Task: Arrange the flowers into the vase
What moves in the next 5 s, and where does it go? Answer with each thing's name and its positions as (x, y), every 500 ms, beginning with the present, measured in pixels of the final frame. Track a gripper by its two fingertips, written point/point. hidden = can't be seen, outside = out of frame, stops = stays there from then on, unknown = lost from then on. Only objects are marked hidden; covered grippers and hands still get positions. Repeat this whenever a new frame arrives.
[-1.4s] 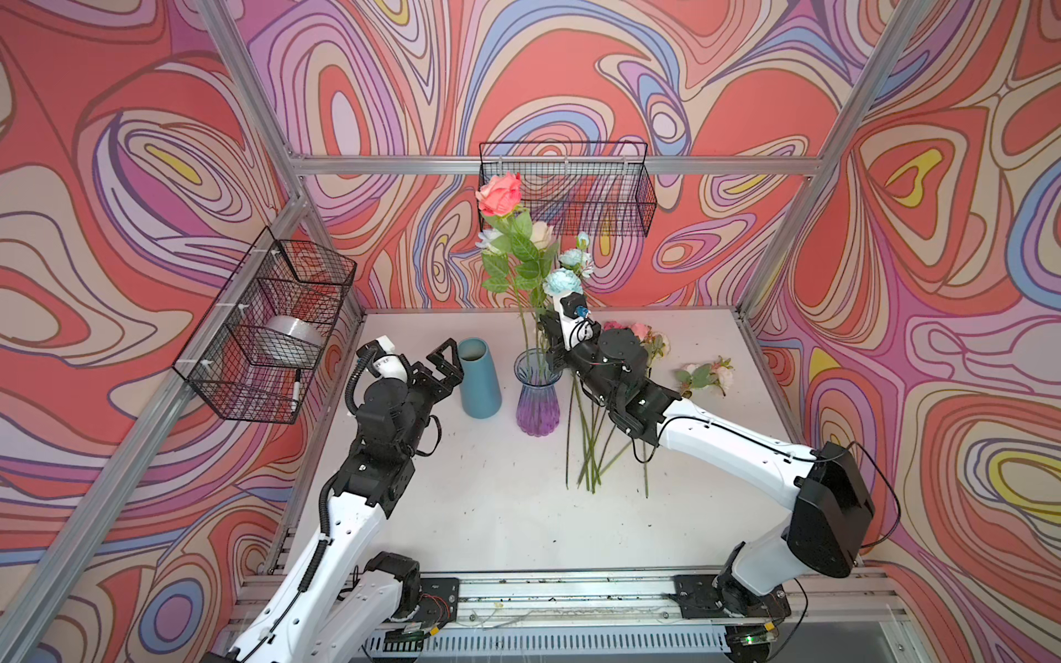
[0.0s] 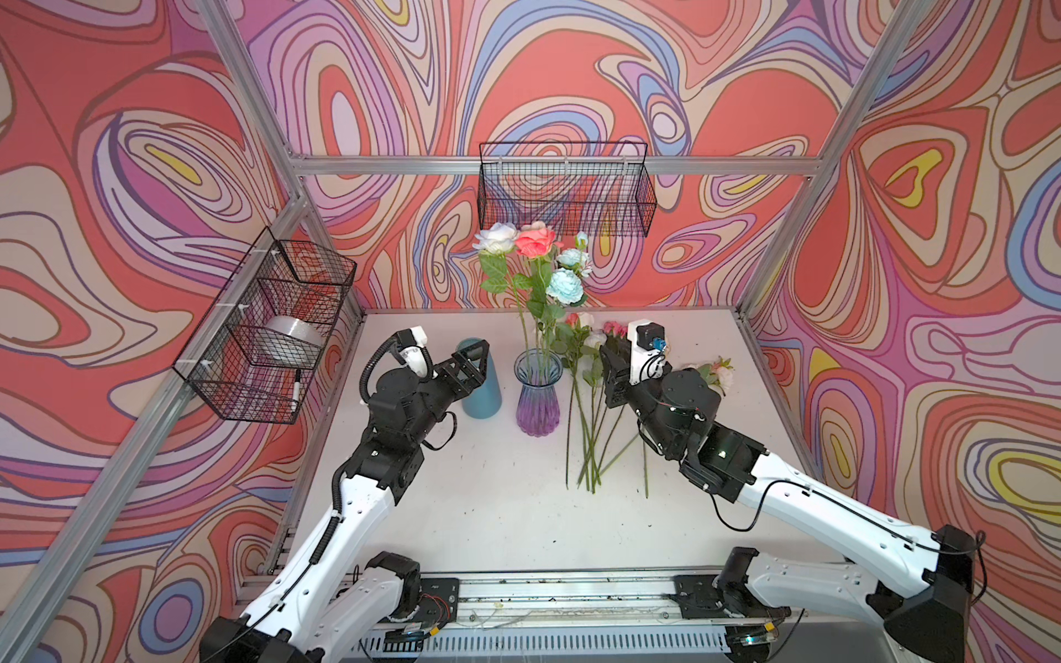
peach flower spray: (650, 391) (650, 391) (651, 391) (655, 386) (671, 361) (667, 330) (645, 291) (612, 249) (591, 206) (556, 223) (539, 267)
robot's left gripper: (461, 358)/(487, 344) (549, 384)/(581, 393) (566, 403)/(598, 416) (565, 403)/(597, 416) (561, 400)/(594, 413) (544, 388)/(583, 403) (476, 370)/(521, 373) (420, 376)/(468, 359) (418, 377)/(464, 359) (424, 376)/(468, 358) (432, 376)/(474, 359)
robot's right gripper: (602, 347)/(617, 343) (652, 351)/(664, 354) (640, 393)/(649, 395) (643, 404)/(643, 404) (659, 371)/(659, 371) (642, 363)/(642, 363) (624, 333)/(624, 333) (590, 297)/(590, 297) (564, 260)/(565, 259) (534, 273)/(534, 273) (519, 317)/(520, 317)

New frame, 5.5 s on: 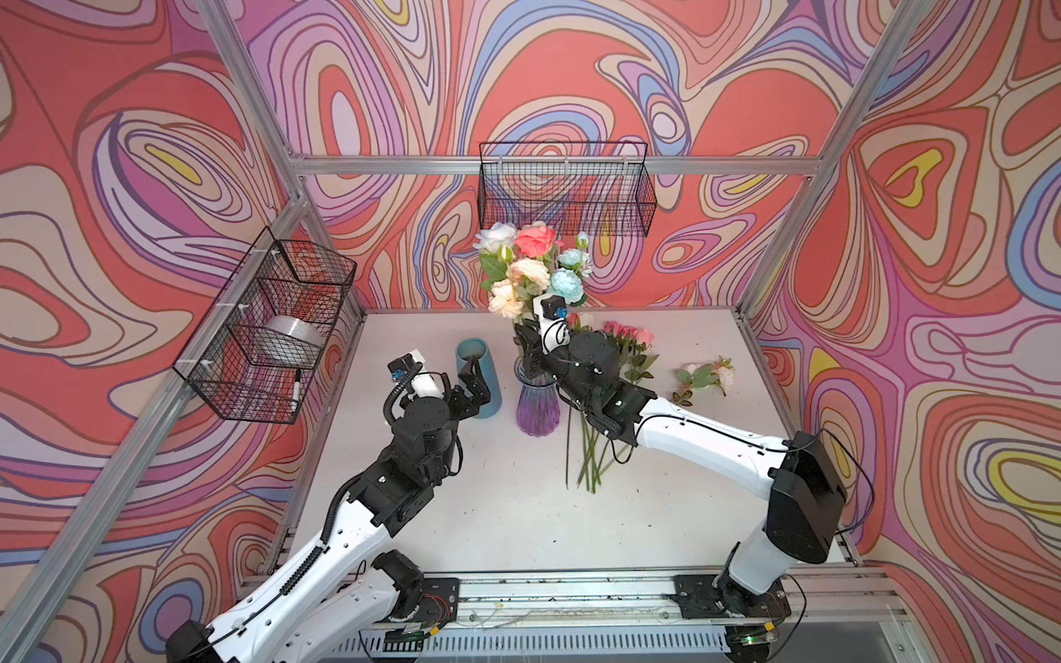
pale pink flower spray: (680, 403) (680, 403) (680, 403) (680, 403) (680, 403) (680, 401) (684, 382) (684, 350) (661, 280) (611, 214) (552, 254)
robot's left gripper: (432, 376)/(474, 359) (433, 375)/(474, 359) (446, 369)/(485, 358) (543, 384)/(573, 392) (568, 405)/(599, 420) (561, 398)/(593, 413) (540, 384)/(577, 401) (501, 368)/(546, 380) (424, 356)/(472, 351) (403, 359)/(446, 343) (423, 359)/(463, 346)
robot's right gripper: (516, 326)/(523, 323) (523, 323)/(531, 319) (570, 325)/(579, 323) (685, 347)/(693, 350) (672, 396)/(685, 406) (661, 408)/(668, 414) (665, 400)/(665, 401) (670, 358)/(670, 358) (635, 307)/(635, 307) (569, 250)/(569, 250) (534, 298)/(534, 298)

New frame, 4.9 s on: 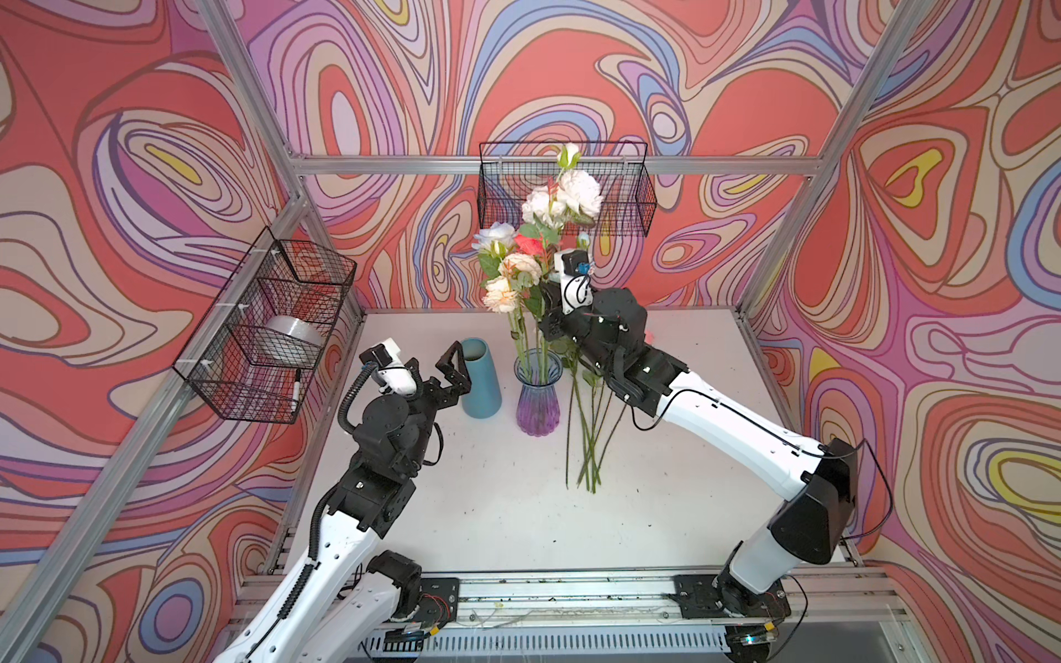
pale pink flower spray: (555, 244) (540, 295) (536, 317) stops
large bluish-white rose: (592, 394) (592, 394) (592, 394) (592, 394) (592, 394) (592, 394) (592, 394) (592, 394) (592, 394) (594, 383) (603, 355)
robot's left gripper: (417, 359)/(458, 345) (428, 359)/(467, 346) (429, 359)/(467, 346) (436, 359)/(473, 348) (496, 362)/(522, 359) (544, 383)/(567, 389) (547, 385)/(569, 390) (546, 382)/(569, 388) (546, 383)/(570, 389) (542, 382)/(567, 389) (519, 365)/(549, 377)
robot's right gripper: (541, 284)/(541, 284) (522, 319)/(528, 316) (534, 330)/(546, 325) (574, 338)/(588, 333) (659, 363)/(667, 366) (628, 381)/(635, 385) (618, 385)/(623, 388) (585, 376)/(590, 377) (590, 392)/(597, 394) (589, 386)/(589, 386) (599, 354)/(599, 354)

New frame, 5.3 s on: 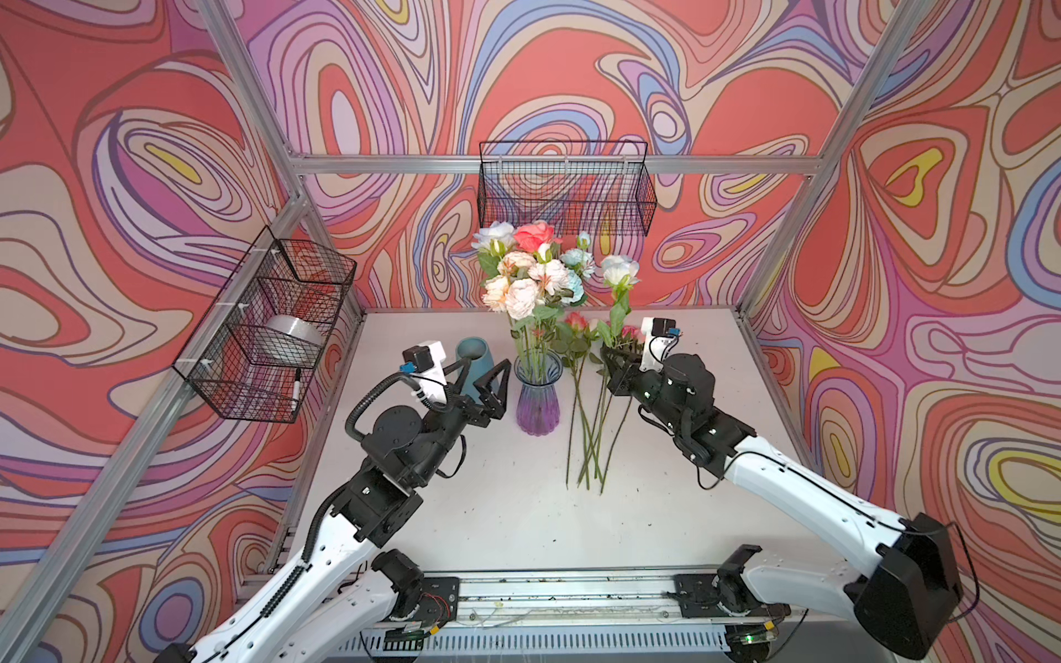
large bluish-white rose: (612, 336) (626, 235) (587, 237) (555, 278) (554, 313) (555, 329) (558, 337) (565, 350) (569, 351) (570, 375) (569, 375)
robot's left gripper: (470, 359)/(507, 363) (431, 366)/(472, 356) (437, 366)/(478, 357) (440, 366)/(481, 358) stops
robot's right gripper: (606, 350)/(606, 350) (602, 267)/(602, 267) (567, 269)/(567, 269) (541, 308)/(542, 308) (534, 321)/(549, 317) (530, 340)/(550, 335) (542, 345)/(572, 339) (573, 348)/(604, 344) (594, 340)/(622, 340) (632, 354)/(653, 360) (584, 365)/(599, 371)

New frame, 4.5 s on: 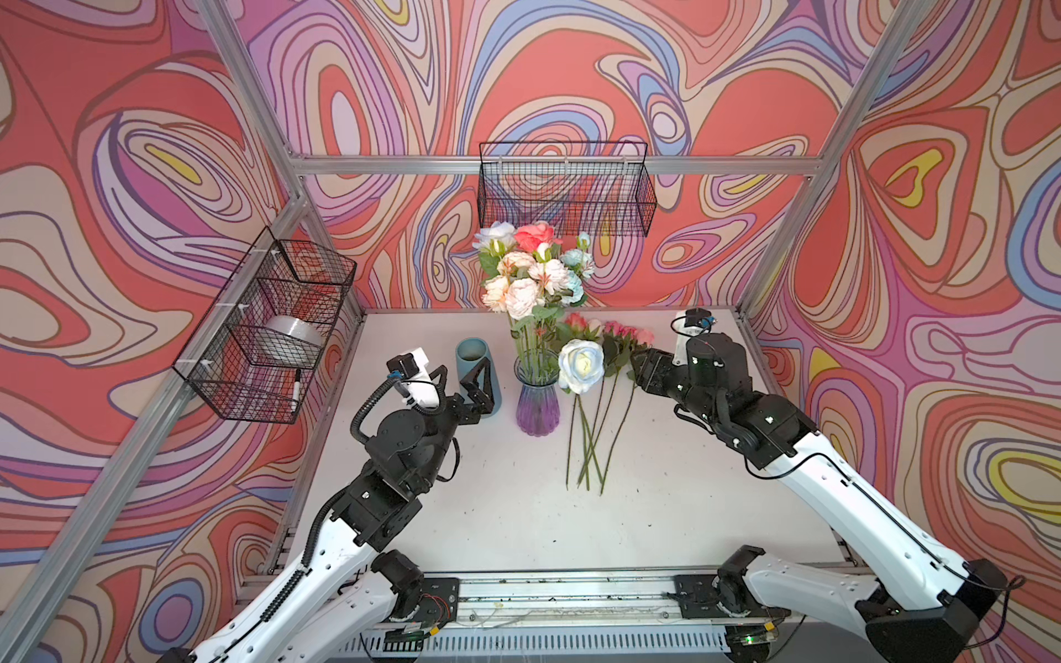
coral red rose: (535, 302) (535, 302) (535, 302) (537, 302) (540, 300) (548, 300) (582, 285) (661, 254) (749, 265) stops
peach flower spray: (519, 313) (519, 313) (519, 313) (519, 313) (520, 313) (527, 315) (555, 298) (632, 269) (711, 273) stops
pale pink flower spray: (534, 322) (534, 322) (534, 322) (534, 322) (534, 322) (539, 323) (565, 305) (647, 275) (724, 280) (726, 273) (727, 271)
large bluish-white rose: (570, 375) (569, 375) (567, 375) (567, 376) (575, 383) (570, 395) (587, 383) (652, 355) (713, 343) (712, 319) (704, 313)
white rose: (511, 302) (511, 302) (511, 302) (511, 302) (515, 300) (522, 299) (552, 280) (632, 247) (711, 259) stops
light blue flower spray: (562, 307) (562, 307) (562, 307) (563, 307) (566, 305) (575, 304) (607, 288) (695, 264) (778, 282) stops
purple glass vase: (537, 394) (537, 394) (537, 394) (538, 394) (540, 394) (551, 391) (574, 375) (635, 348) (705, 353) (700, 349) (697, 348)
robot's left gripper: (447, 367)/(487, 360) (446, 366)/(486, 360) (446, 366)/(486, 360) (445, 366)/(485, 360) (443, 366)/(484, 360) (443, 366)/(484, 360) (443, 366)/(484, 360) (446, 366)/(486, 361) (465, 368)/(503, 365) stops
robot's right gripper: (632, 354)/(653, 360) (584, 365)/(599, 371) (561, 353)/(575, 358) (551, 366)/(562, 368) (552, 371)/(555, 371) (562, 372)/(564, 372) (587, 359)/(590, 359) (658, 334)/(660, 336) (724, 339)/(726, 340) (720, 335)/(722, 336) (723, 316)/(730, 323)

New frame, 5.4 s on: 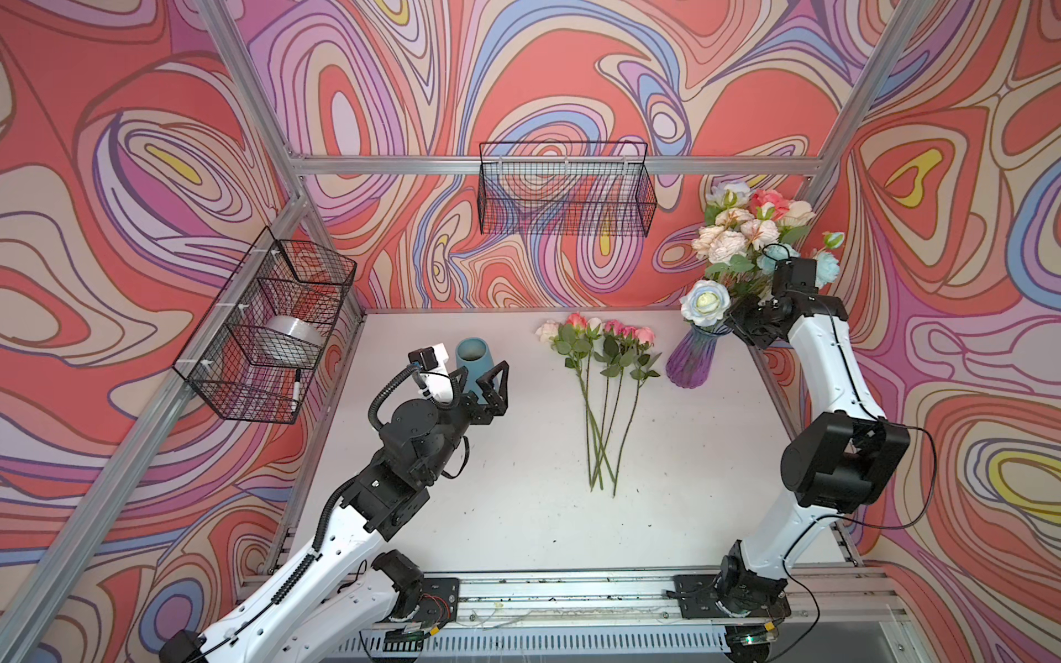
teal ceramic vase: (479, 378) (479, 378) (479, 378) (479, 378) (480, 378) (493, 380) (513, 382) (527, 384) stops
small cream rosebud stem: (590, 386) (590, 386) (590, 386) (590, 386) (590, 386) (590, 386) (590, 386) (590, 386) (590, 386) (594, 385) (592, 361)
robot's left gripper: (468, 368)/(506, 364) (445, 345)/(485, 336) (410, 354)/(442, 339) (422, 366)/(423, 365) (443, 383)/(444, 382) (461, 381)/(462, 380) (495, 384)/(495, 383) (508, 396)/(509, 395) (498, 399)/(499, 399) (447, 322)/(485, 313) (445, 352)/(475, 339)
robot's right gripper: (727, 322)/(733, 329) (743, 333)/(752, 343) (715, 346)/(727, 353) (653, 337)/(655, 337) (601, 357)/(609, 356) (604, 357)/(612, 355) (587, 366)/(598, 364) (590, 352)/(602, 352) (583, 368)/(595, 369) (596, 368)/(598, 368) (592, 357)/(592, 357)

